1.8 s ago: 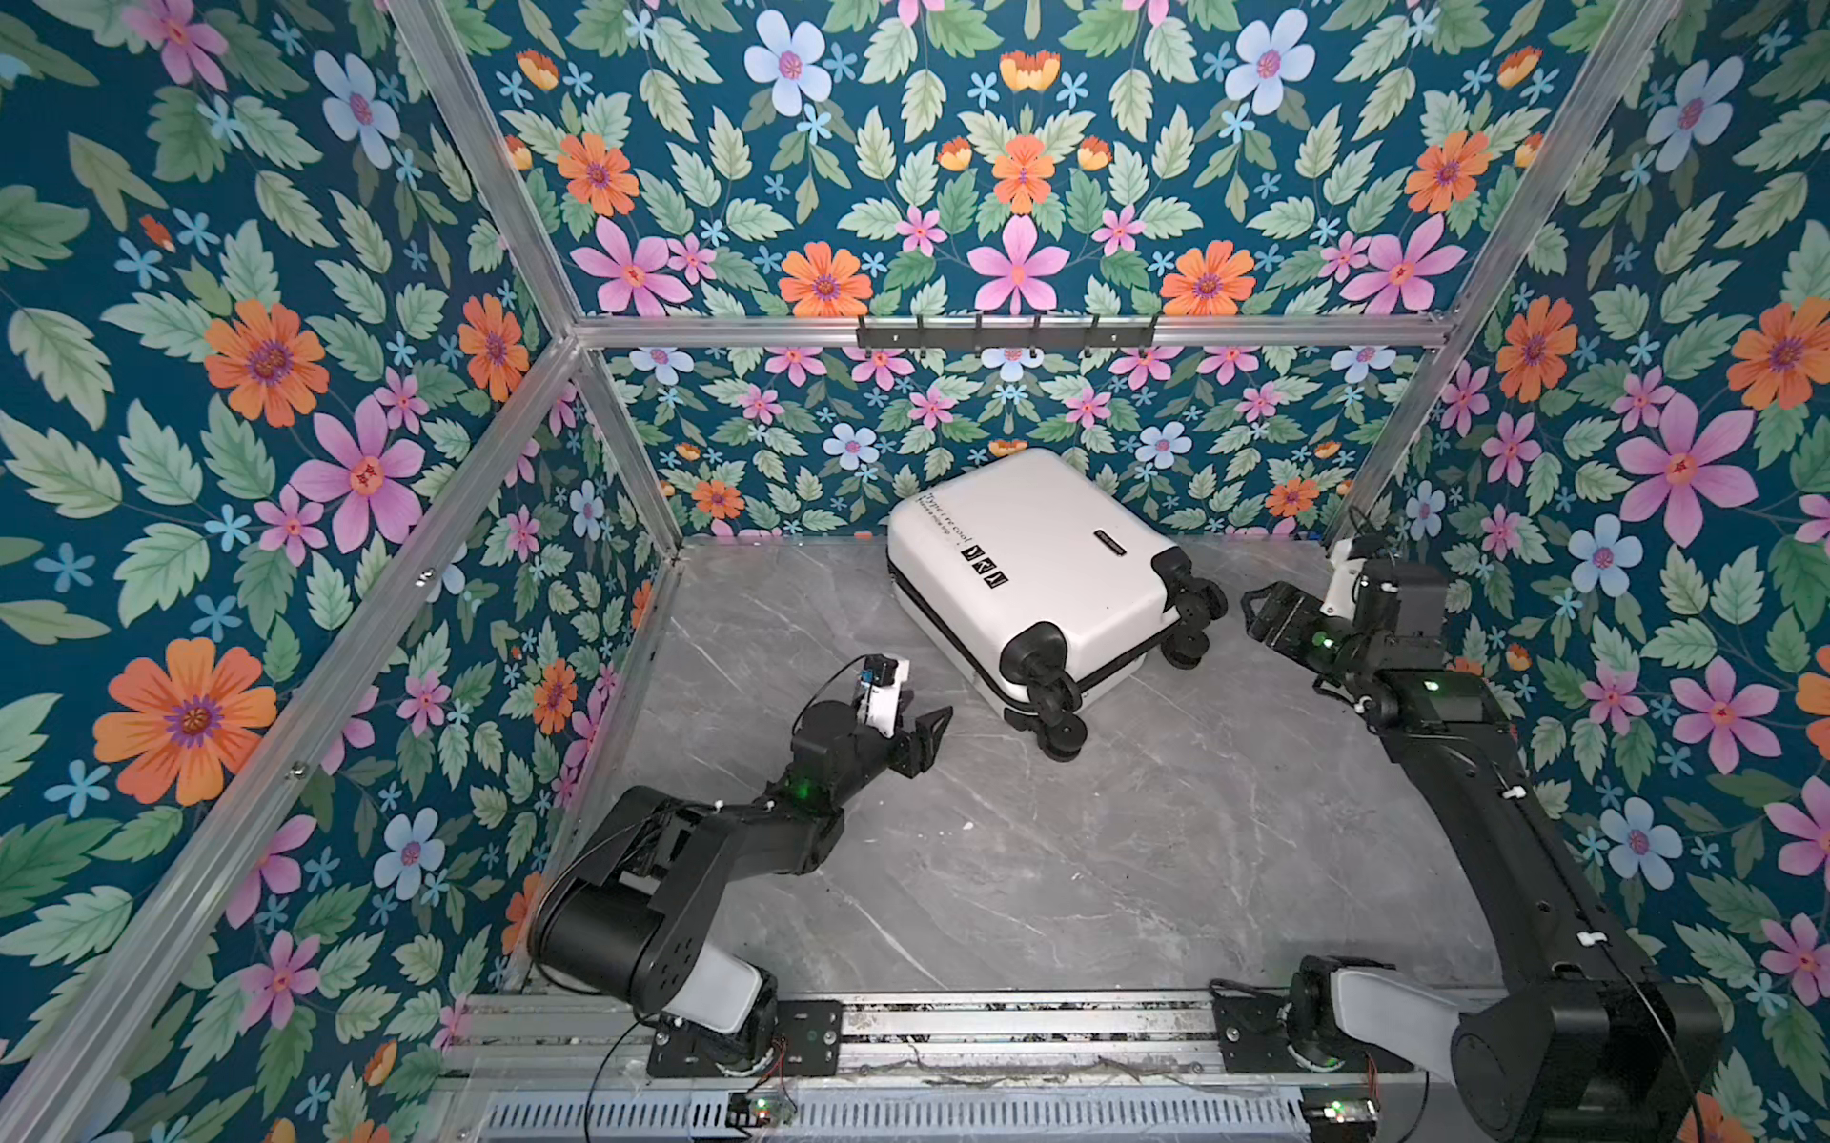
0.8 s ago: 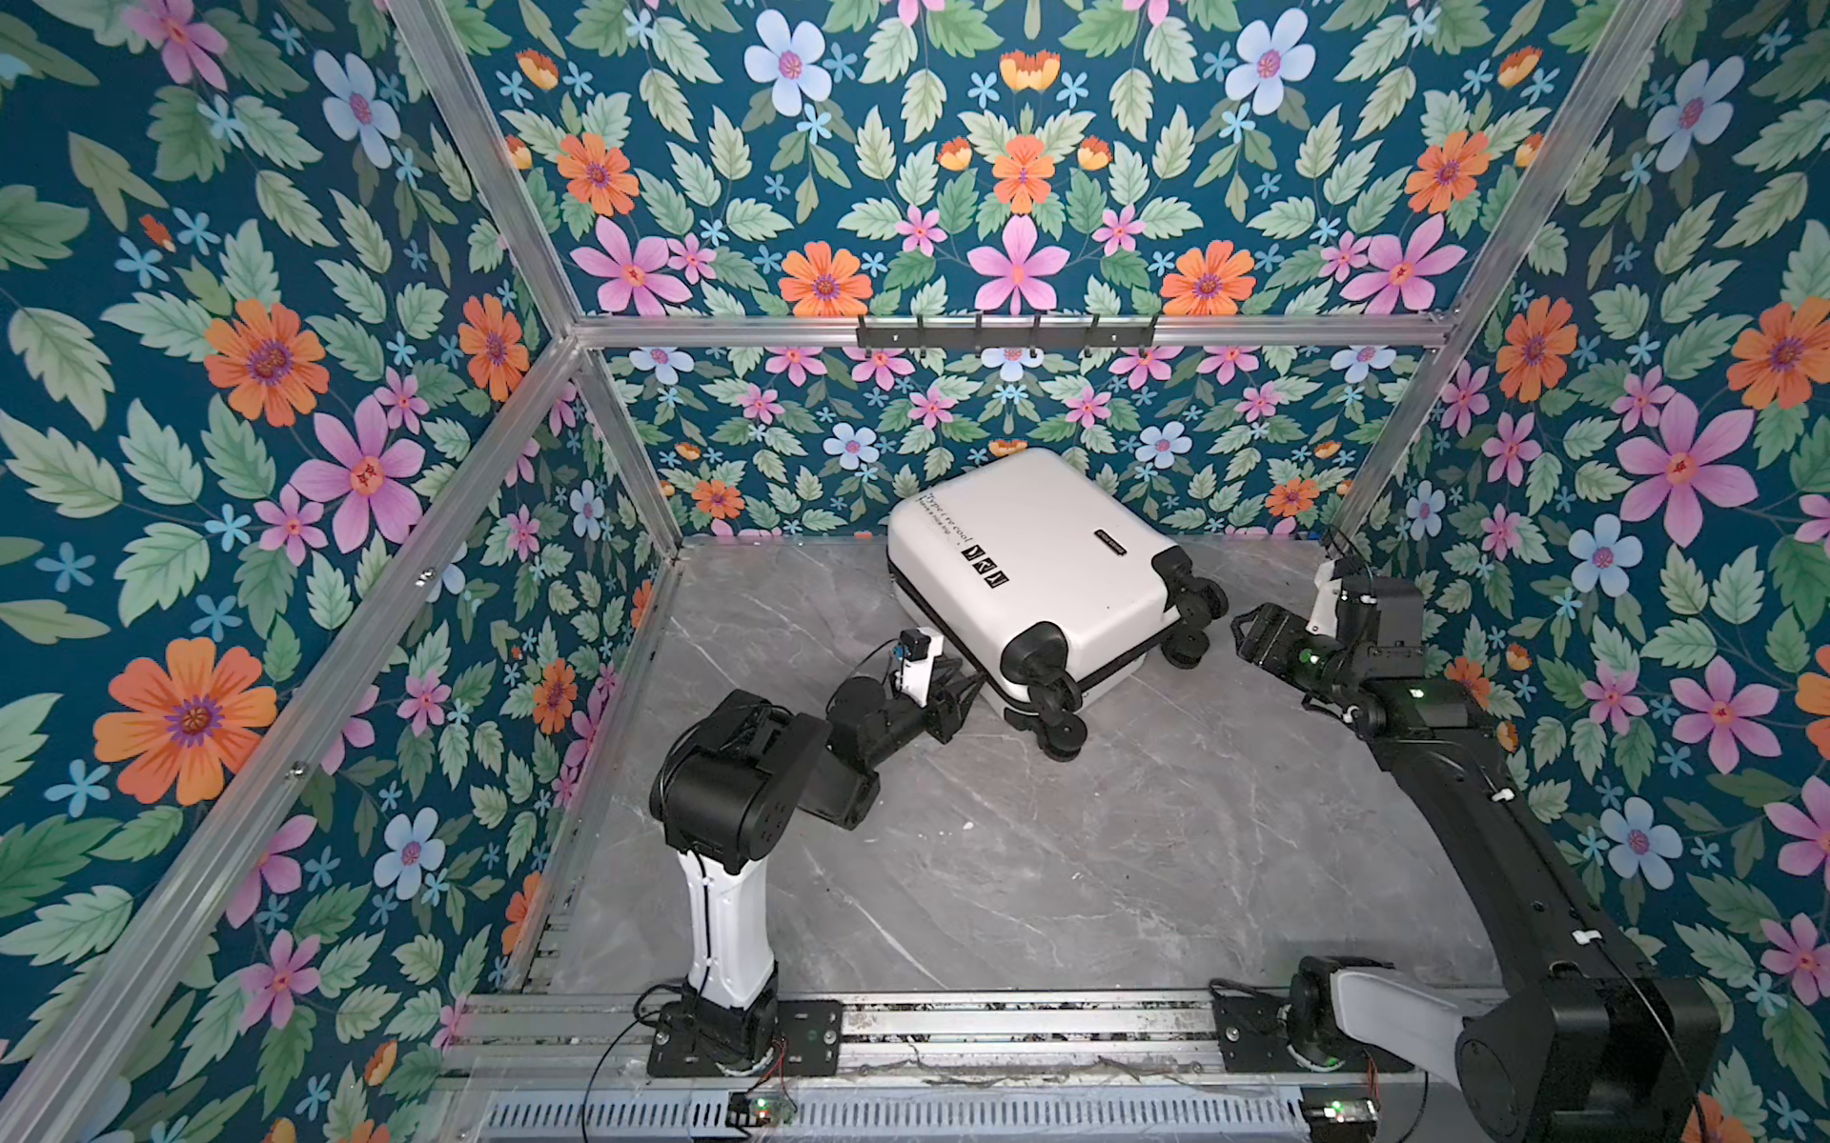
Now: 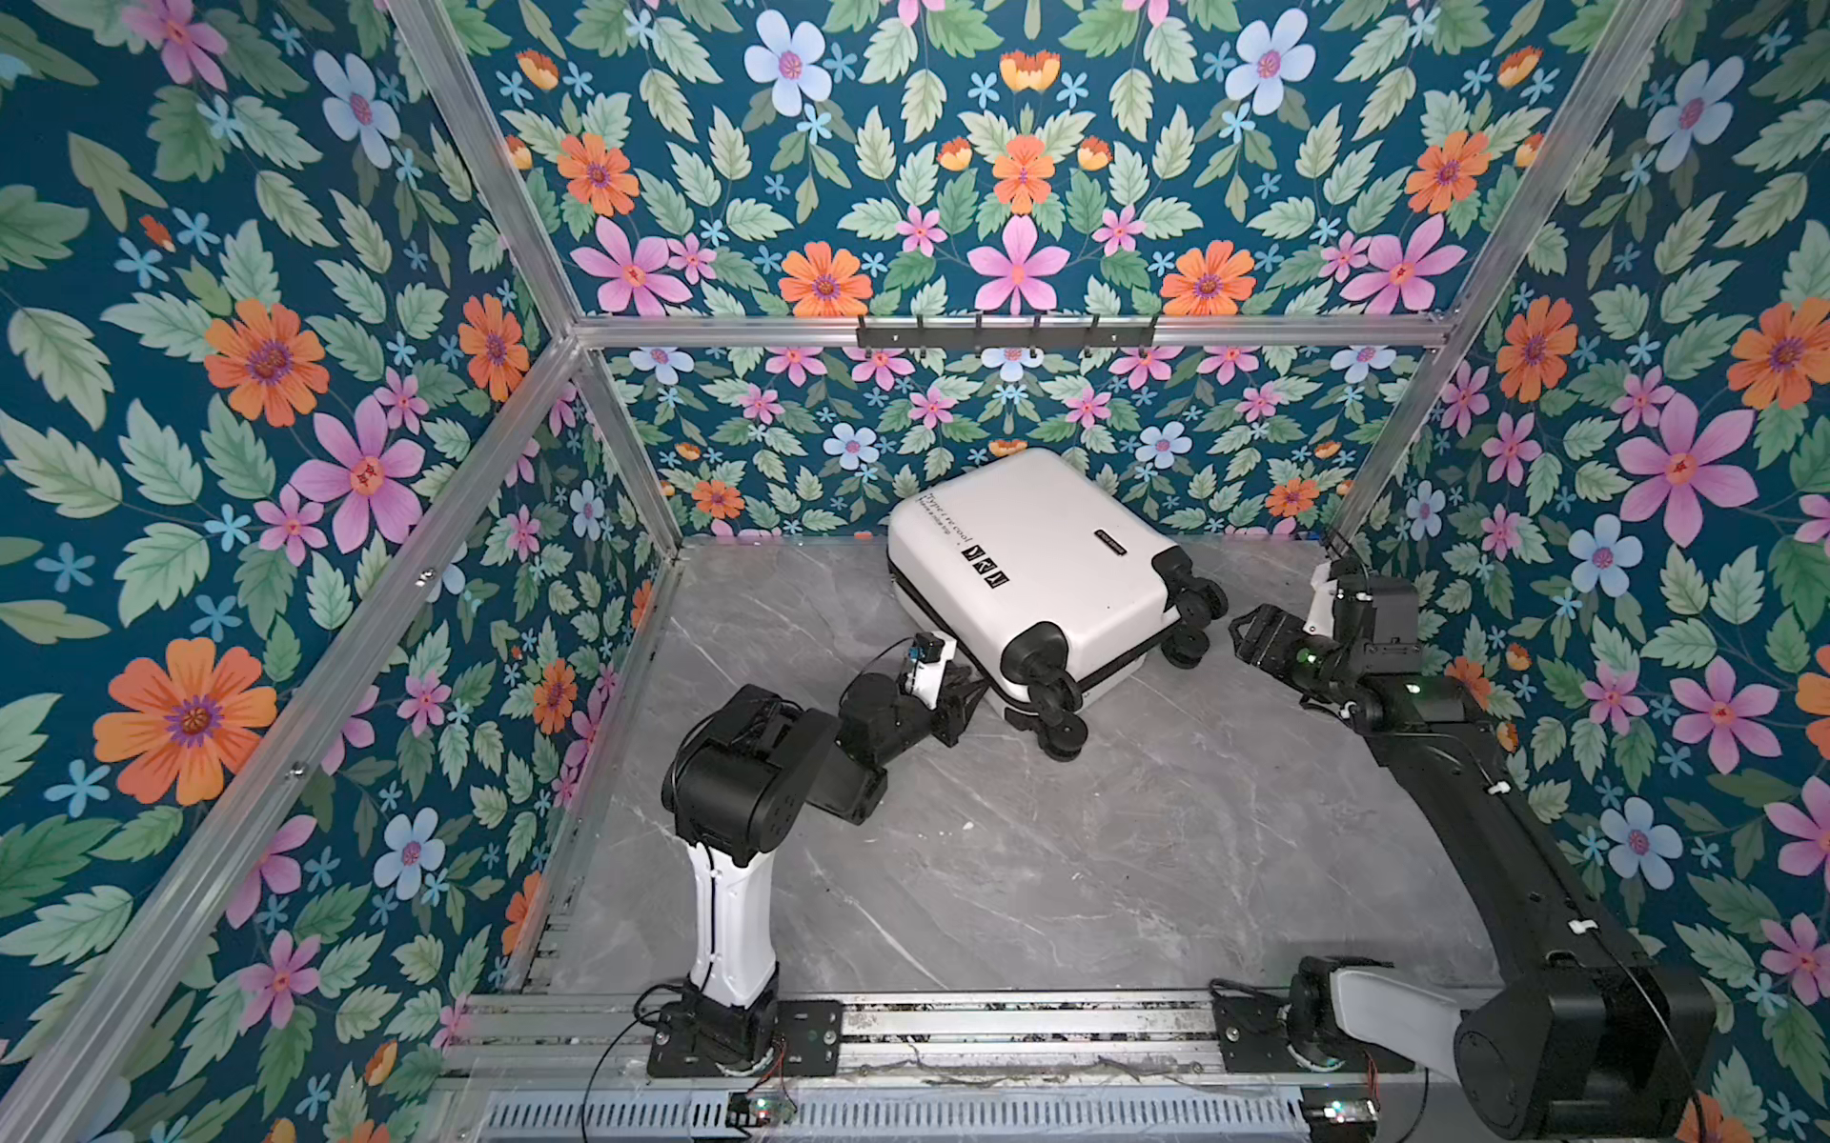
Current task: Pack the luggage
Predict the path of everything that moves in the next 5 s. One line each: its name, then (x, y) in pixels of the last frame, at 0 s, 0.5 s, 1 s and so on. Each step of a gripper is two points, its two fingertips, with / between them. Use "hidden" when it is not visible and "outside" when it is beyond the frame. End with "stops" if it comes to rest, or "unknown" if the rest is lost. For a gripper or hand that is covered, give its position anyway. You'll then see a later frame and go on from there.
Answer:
robot's left gripper: (970, 668)/(985, 679) (975, 672)/(986, 679) (978, 672)/(990, 681) (988, 678)/(989, 679) (986, 684)/(986, 684) (983, 690)/(983, 690) (988, 696)/(988, 696) (998, 704)/(998, 704) (1017, 728)/(1017, 728) (1035, 730)/(1035, 730) (1012, 730)/(1012, 730)
robot's right gripper: (1231, 626)/(1276, 651) (1229, 626)/(1275, 651) (1229, 627)/(1274, 653) (1229, 632)/(1274, 657) (1159, 643)/(1203, 657) (1058, 687)/(1101, 696) (1031, 673)/(1062, 682) (1033, 679)/(1054, 684) stops

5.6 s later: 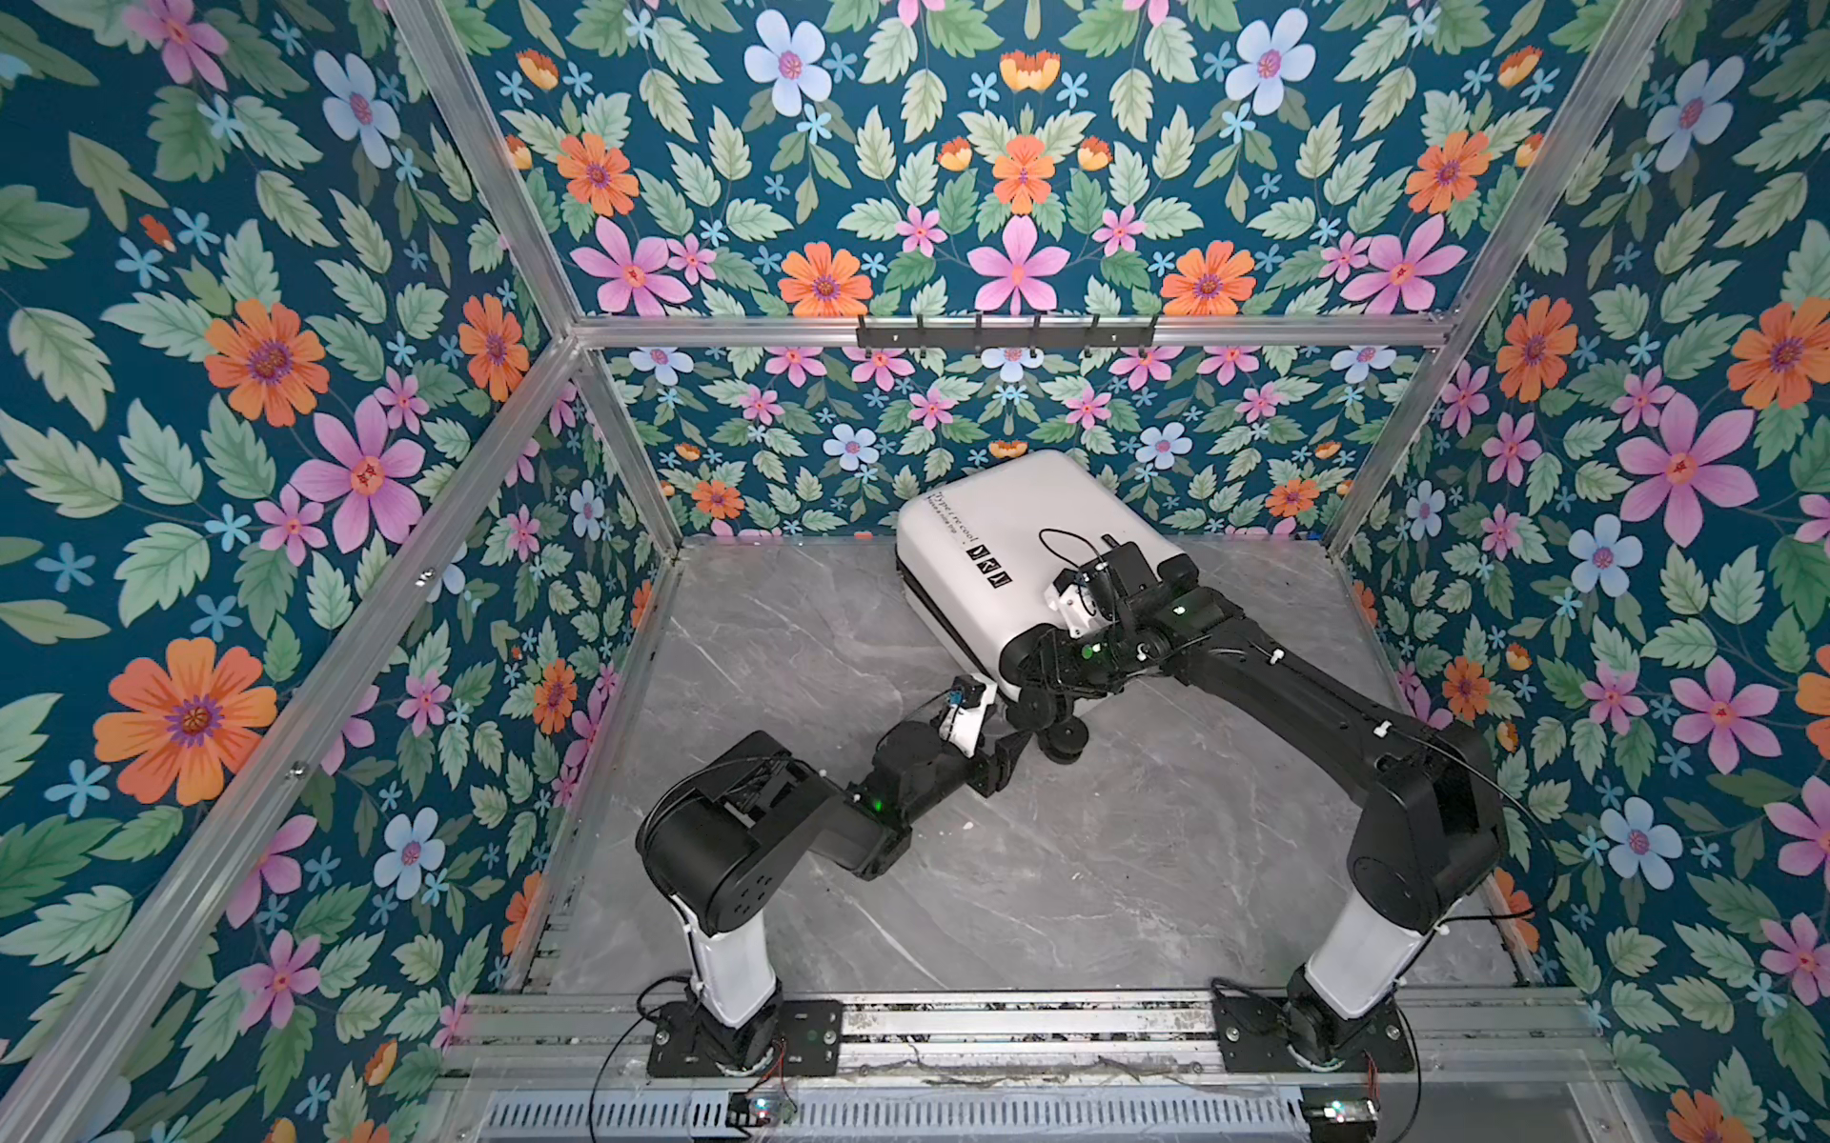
robot's left gripper: (996, 706)/(1027, 727) (985, 706)/(1020, 730) (1002, 694)/(1027, 715) (1014, 697)/(1026, 708) (1017, 698)/(1020, 700) (1012, 702)/(1012, 702) (1009, 705)/(1009, 705) (1023, 717)/(1023, 717) stops
robot's right gripper: (1021, 681)/(1044, 684) (1030, 683)/(1053, 686) (1030, 684)/(1053, 687) (1033, 681)/(1056, 684) (1034, 680)/(1058, 683) (1034, 677)/(1057, 680) (1033, 668)/(1056, 672) (1036, 668)/(1059, 672) (1019, 668)/(1044, 671) (1022, 657)/(1046, 661) (1191, 583)/(1243, 614)

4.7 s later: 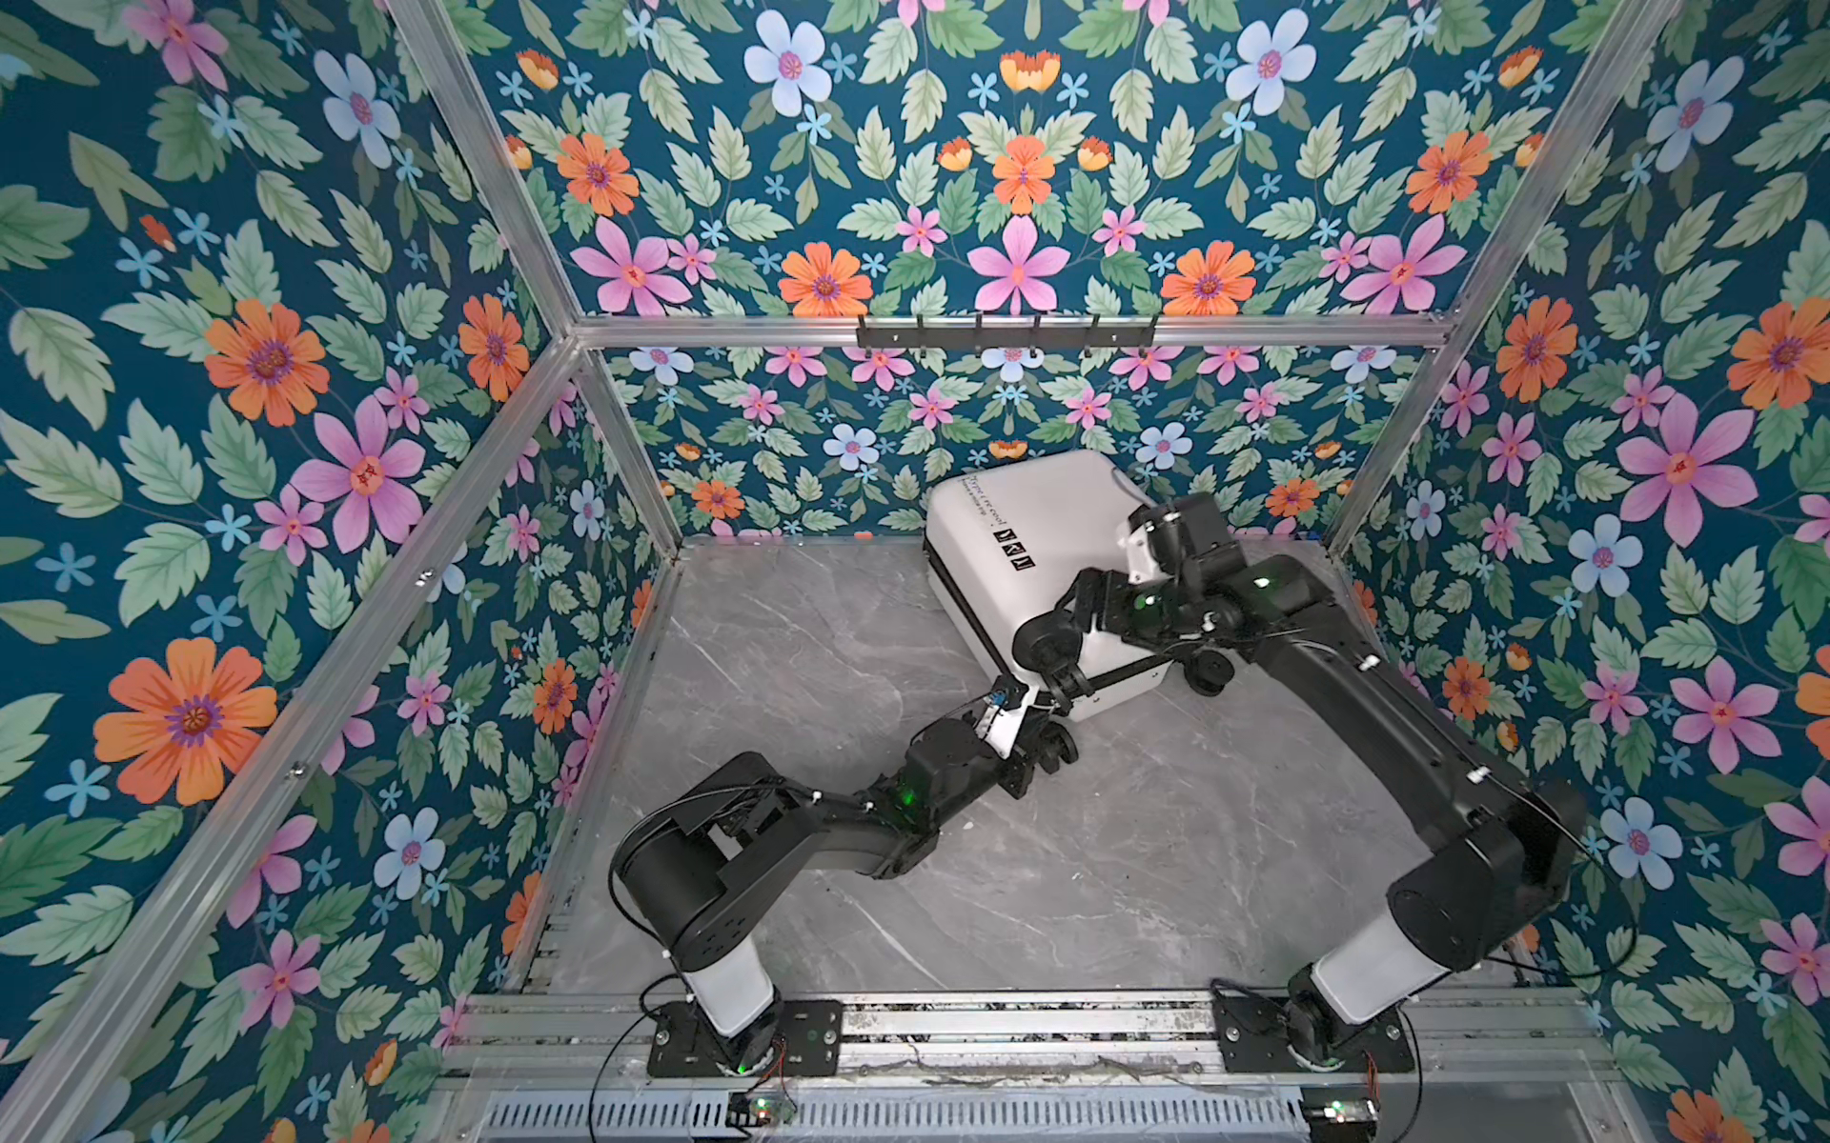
white wheeled suitcase: (1067, 586) (1058, 586) (1044, 586) (1029, 586) (1004, 583) (941, 589) (892, 602) (842, 626) stops
robot's left gripper: (1047, 716)/(1047, 716) (1023, 714)/(1023, 714) (984, 708)/(984, 708) (940, 696)/(940, 696) (930, 690)/(930, 690) (941, 699)/(941, 699) (1011, 711)/(1011, 711) (969, 715)/(969, 715) (861, 651)/(929, 653) (665, 606)/(735, 573) (645, 610)/(699, 573)
robot's right gripper: (1058, 612)/(1114, 628) (1239, 594)/(1287, 631) (1185, 592)/(1216, 622) (1131, 617)/(1151, 634) (1085, 636)/(1101, 646) (1019, 637)/(1038, 645) (950, 656)/(968, 662) (978, 625)/(1011, 637) (991, 627)/(1029, 640) (979, 646)/(1014, 658) (971, 657)/(1004, 666)

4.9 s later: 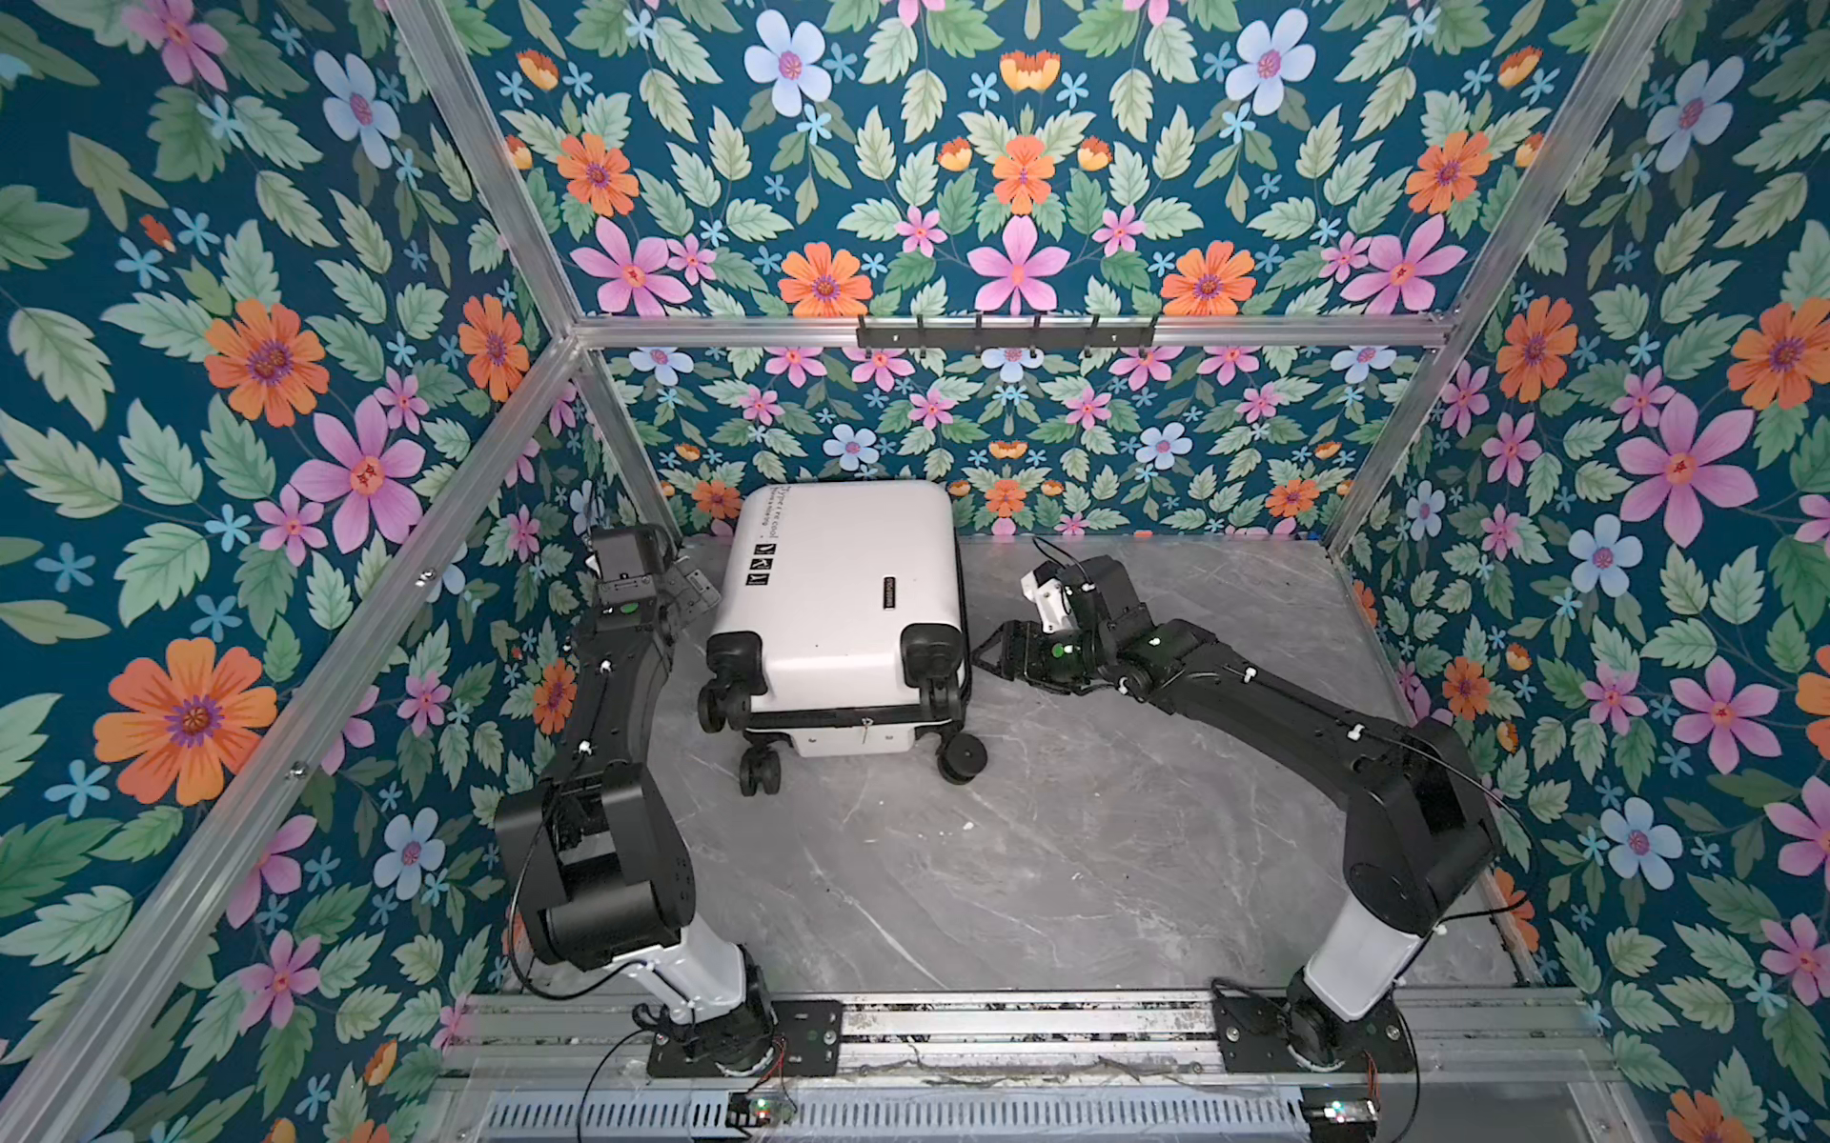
white wheeled suitcase: (841, 626) (849, 626) (895, 634) (904, 634) (904, 634) (904, 634) (907, 632) stops
robot's left gripper: (634, 621)/(690, 582) (697, 576)/(743, 548) (784, 543)/(827, 526) (744, 584)/(803, 564) (812, 766)/(861, 755) (831, 790)/(876, 791) (841, 748)/(878, 756) (860, 730)/(885, 737) (880, 732)/(880, 732) (886, 731)/(886, 731) (894, 741)/(894, 741)
robot's right gripper: (972, 658)/(1007, 669) (959, 681)/(991, 684) (949, 730)/(979, 728) (1010, 690)/(1047, 692) (1028, 685)/(1066, 689) (1036, 696)/(1074, 701) (1030, 695)/(1068, 701) (1028, 694)/(1065, 700) (1027, 697)/(1064, 704) (1013, 709)/(1050, 714) (953, 712)/(986, 720)

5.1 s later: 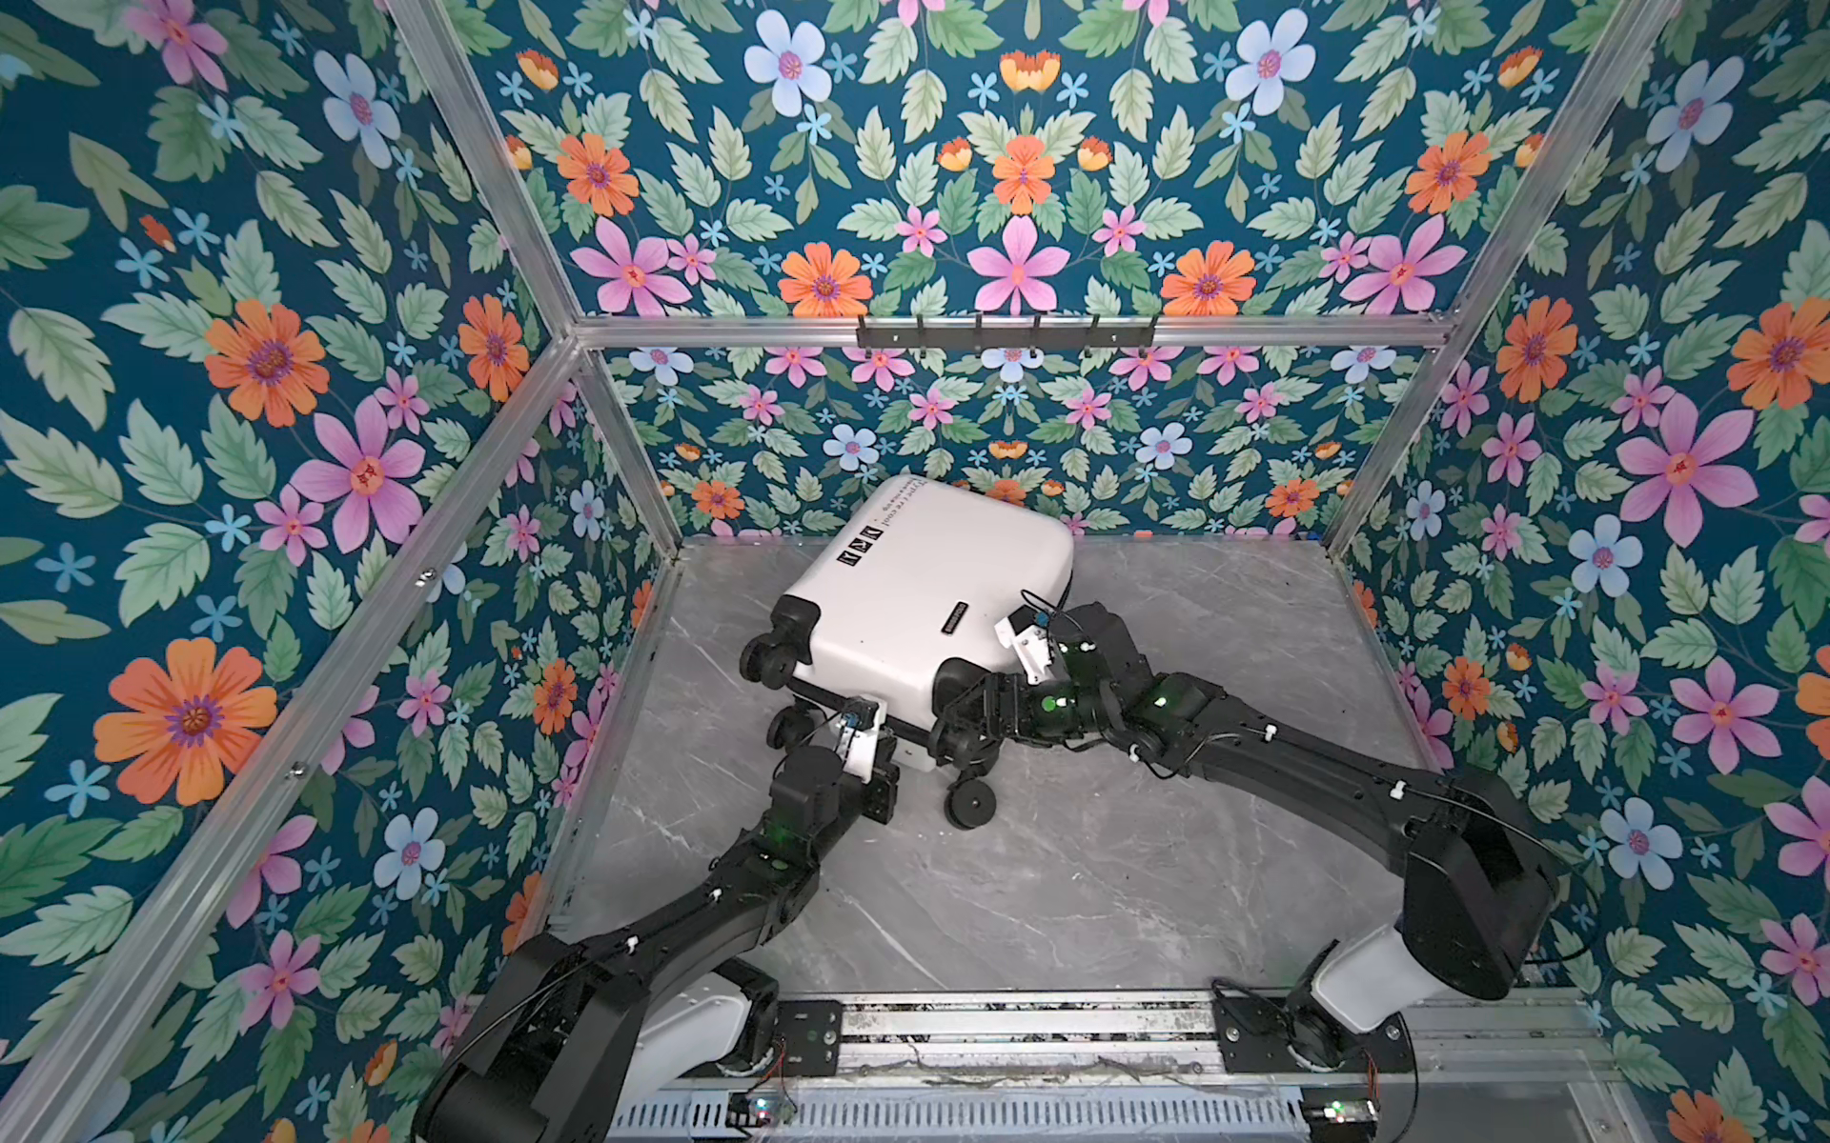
white wheeled suitcase: (918, 629) (904, 629) (886, 629) (876, 634) (883, 636) (902, 646) (908, 648) (909, 649) (900, 652) (876, 661) (866, 663)
robot's left gripper: (895, 741)/(895, 741) (902, 748)/(902, 748) (900, 759)/(900, 759) (896, 765)/(896, 765) (904, 766)/(904, 766) (927, 774)/(927, 774) (937, 774)/(937, 774) (938, 772)/(938, 772) (937, 773)/(937, 773) (939, 775)/(939, 775) (967, 778)/(967, 778)
robot's right gripper: (946, 713)/(979, 721) (924, 713)/(952, 722) (906, 724)/(937, 732) (909, 711)/(940, 718) (911, 715)/(956, 725) (948, 708)/(1004, 716) (993, 733)/(1058, 736) (973, 739)/(1027, 735) (970, 744)/(1008, 740) (969, 725)/(997, 726) (953, 731)/(981, 733)

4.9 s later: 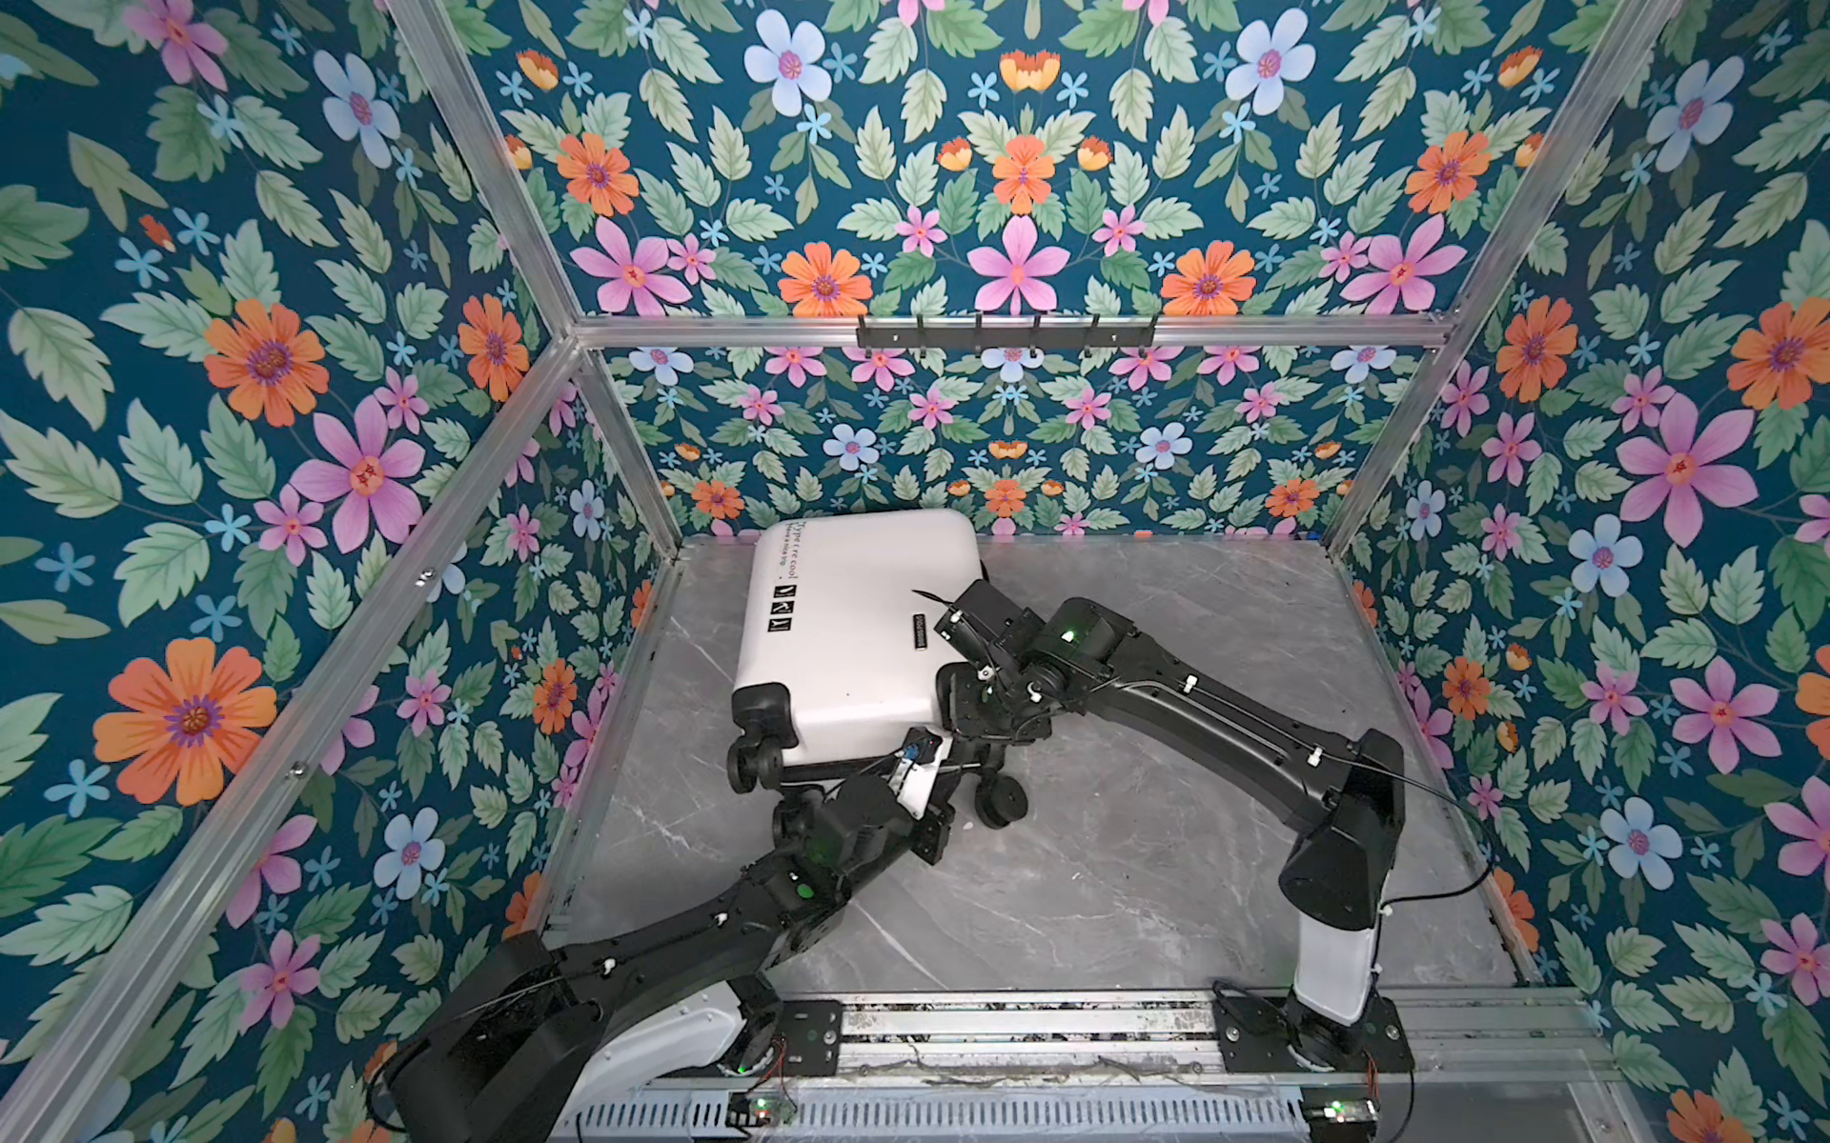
white wheeled suitcase: (864, 663) (881, 660) (886, 654) (875, 663) (874, 664) (872, 666) (872, 666) (897, 652) (941, 632) (958, 632) (979, 632)
robot's left gripper: (962, 779)/(962, 779) (991, 762)/(991, 762) (987, 744)/(987, 744) (949, 739)/(949, 739) (941, 773)/(941, 773) (933, 777)/(933, 777) (934, 774)/(934, 774) (934, 770)/(934, 770) (958, 746)/(958, 746) (922, 756)/(922, 756) (893, 738)/(893, 738)
robot's right gripper: (955, 730)/(984, 732) (973, 728)/(1001, 729) (968, 683)/(1024, 696) (1028, 735)/(1059, 752) (1017, 669)/(1051, 699) (1005, 601)/(1026, 619) (993, 603)/(1014, 620) (1003, 606)/(1006, 609) (1101, 645)/(1102, 648) (1110, 708)/(1110, 712) (1081, 703)/(1085, 743)

